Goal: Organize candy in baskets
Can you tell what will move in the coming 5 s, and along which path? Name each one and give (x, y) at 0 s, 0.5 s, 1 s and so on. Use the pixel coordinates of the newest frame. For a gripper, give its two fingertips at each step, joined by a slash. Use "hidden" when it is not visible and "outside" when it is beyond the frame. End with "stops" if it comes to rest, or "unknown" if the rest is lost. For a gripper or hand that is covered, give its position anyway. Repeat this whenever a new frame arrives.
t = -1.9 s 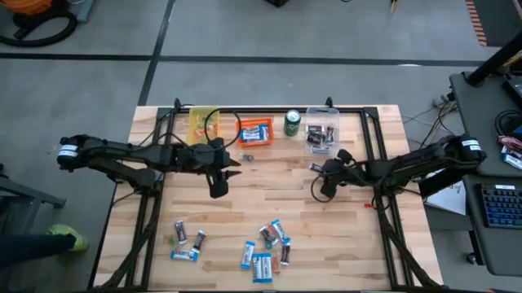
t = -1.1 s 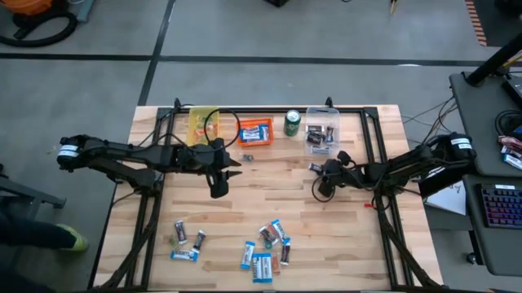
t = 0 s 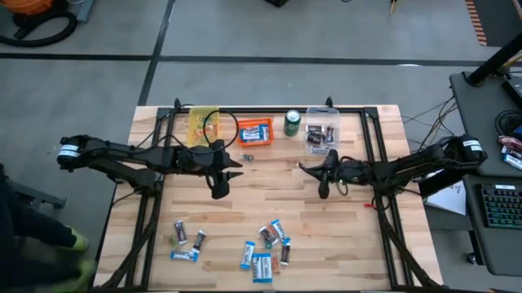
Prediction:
brown wrapped candy bar: (302, 167) (313, 141) hidden hidden hidden hidden hidden hidden hidden hidden hidden
small teal wrapped candy: (247, 157) (247, 157) (247, 157) (247, 157) (247, 157) (247, 157) (247, 157) (247, 157) (249, 159) (246, 162) (235, 152)
robot's left gripper: (242, 167)/(243, 173) (243, 167)/(244, 173) (242, 168)/(243, 173) (242, 168)/(243, 174) (240, 170)/(241, 175) (247, 174)/(247, 180) (248, 162)/(248, 167) (244, 156)/(245, 161) (243, 160)/(244, 161) (242, 165)/(242, 165) (233, 156)/(233, 156)
robot's right gripper: (305, 171)/(305, 171) (319, 129)/(319, 129) (326, 123)/(327, 122) (321, 126)/(328, 123) (313, 132)/(319, 129) (308, 138)/(314, 133) stops

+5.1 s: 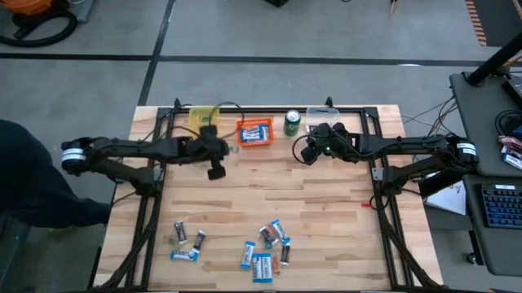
small teal wrapped candy: (232, 150) hidden hidden hidden hidden hidden hidden (205, 123) stops
robot's left gripper: (228, 149)/(228, 149) (201, 124)/(201, 124) (202, 125)/(202, 125) (201, 123)/(203, 126) (200, 120)/(202, 123) (227, 137)/(228, 140) (228, 165)/(229, 169) (228, 176)/(229, 179) (228, 181)/(229, 185) stops
robot's right gripper: (307, 140)/(312, 136) (306, 140)/(312, 135) (306, 140)/(311, 135) (306, 140)/(311, 135) (303, 141)/(309, 137) (289, 165)/(292, 159) (289, 187)/(290, 180) (292, 213)/(293, 209) (294, 222)/(297, 218) (283, 235)/(289, 227) (281, 238)/(287, 229)

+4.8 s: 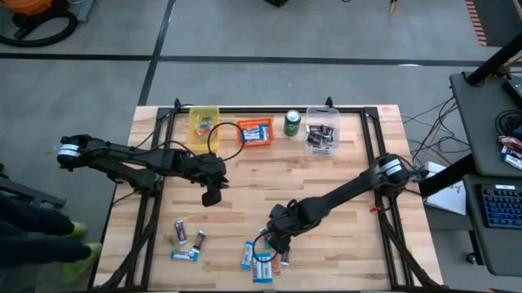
robot's left gripper: (228, 183)/(228, 187) (227, 183)/(228, 187) (227, 183)/(228, 187) (233, 182)/(234, 186) (223, 194)/(224, 197) (213, 212)/(215, 214) (204, 227)/(206, 229) (198, 236)/(200, 238) (199, 230)/(206, 235) (199, 232)/(205, 238) (205, 232)/(205, 233)
robot's right gripper: (280, 238)/(287, 229) (281, 235)/(286, 228) (283, 230)/(284, 229) (274, 195)/(275, 193) (257, 130)/(257, 128) (258, 128)/(259, 123) (257, 133)/(259, 126) (254, 140)/(256, 133) (256, 144)/(257, 137) (256, 146)/(258, 139) (256, 148)/(258, 142)

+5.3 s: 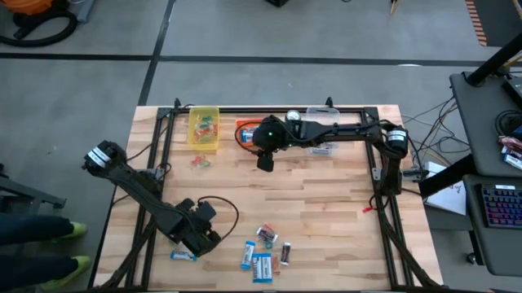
brown wrapped candy bar: hidden hidden (238, 187) (246, 169) (254, 166) (262, 163) (269, 161) (272, 161) stops
robot's left gripper: (210, 222)/(210, 222) (237, 205)/(237, 205) (248, 185)/(248, 185) (250, 157)/(250, 157) (248, 144)/(248, 144) (269, 159)/(269, 159) (274, 154)/(274, 154) (276, 153)/(276, 153) stops
robot's right gripper: (253, 152)/(254, 145) (256, 166)/(256, 158) (267, 184)/(265, 175) (274, 186)/(274, 179) (281, 180)/(283, 175) (275, 174)/(277, 167) (275, 164)/(278, 159) stops

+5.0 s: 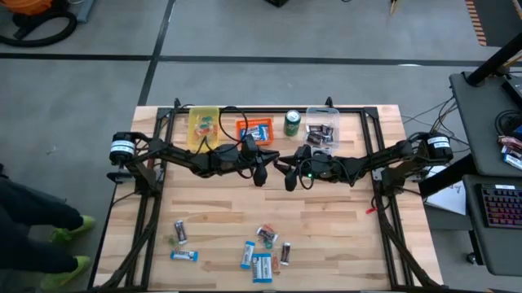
brown wrapped candy bar: (276, 161) (276, 161) (276, 161) (277, 161) (278, 160) (294, 150) (303, 145) (309, 141) (315, 138) stops
robot's left gripper: (279, 154)/(279, 154) (279, 154)/(279, 154) (279, 154)/(279, 154) (279, 154)/(279, 155) (276, 154)/(279, 163) (262, 159)/(265, 170) (248, 175)/(249, 185) (241, 178)/(243, 188) (204, 165)/(210, 174) (197, 165)/(203, 172) (201, 168)/(203, 171)
robot's right gripper: (274, 164)/(277, 158) (274, 163)/(277, 158) (274, 161)/(276, 157) (275, 159)/(275, 159) (276, 161)/(276, 161) (290, 157)/(290, 157) (322, 134)/(323, 133) (319, 135)/(324, 133) (315, 136)/(321, 133) stops

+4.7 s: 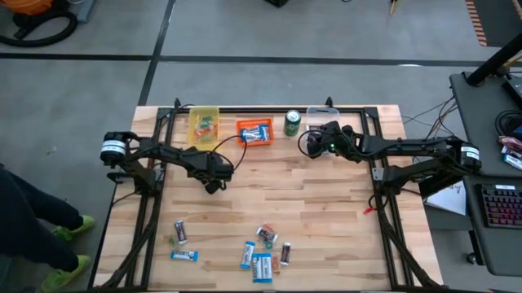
robot's left gripper: (198, 165)/(203, 172) (203, 169)/(203, 169) (219, 174)/(219, 174) (203, 177)/(203, 177) (205, 167)/(205, 167) (202, 163)/(205, 166) (199, 167)/(204, 172) (210, 175)/(210, 175) (235, 183)/(235, 183) (212, 134)/(212, 135) (204, 127)/(206, 129)
robot's right gripper: (314, 137)/(320, 134) (314, 137)/(319, 134) (313, 139)/(318, 136) (312, 140)/(317, 137) (312, 140)/(317, 137) (313, 140)/(318, 138) (313, 141)/(318, 139) (312, 145)/(317, 142) (309, 158)/(313, 154) stops

